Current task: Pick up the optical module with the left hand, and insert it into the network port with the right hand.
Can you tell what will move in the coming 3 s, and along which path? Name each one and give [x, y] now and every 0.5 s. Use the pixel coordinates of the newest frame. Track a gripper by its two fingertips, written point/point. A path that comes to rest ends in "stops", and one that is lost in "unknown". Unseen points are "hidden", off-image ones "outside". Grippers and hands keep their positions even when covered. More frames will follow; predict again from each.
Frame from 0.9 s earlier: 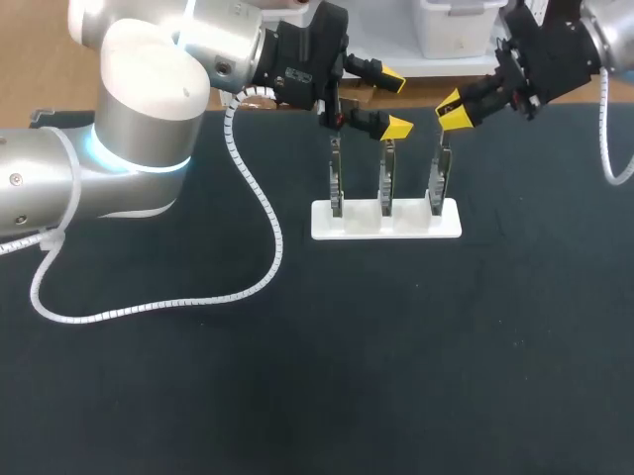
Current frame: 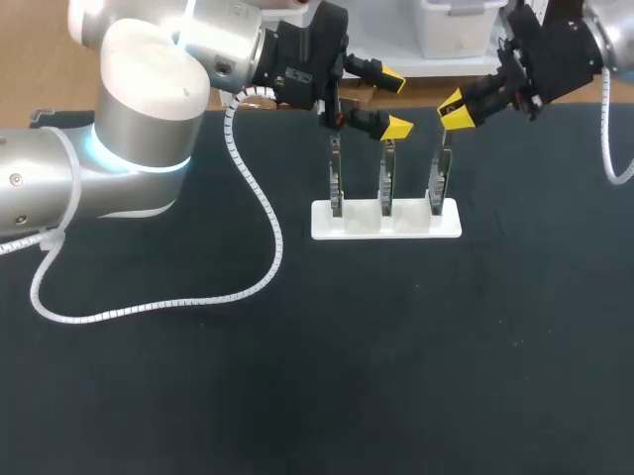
small silver optical module: [445, 129] [448, 132] [446, 137] [445, 142] stops
robot's right gripper: [443, 121]/[441, 115] [445, 124]/[443, 118] [443, 129]/[441, 123] [442, 133]/[438, 123] [447, 130]/[436, 94] [443, 115]/[440, 106] [442, 123]/[442, 122]

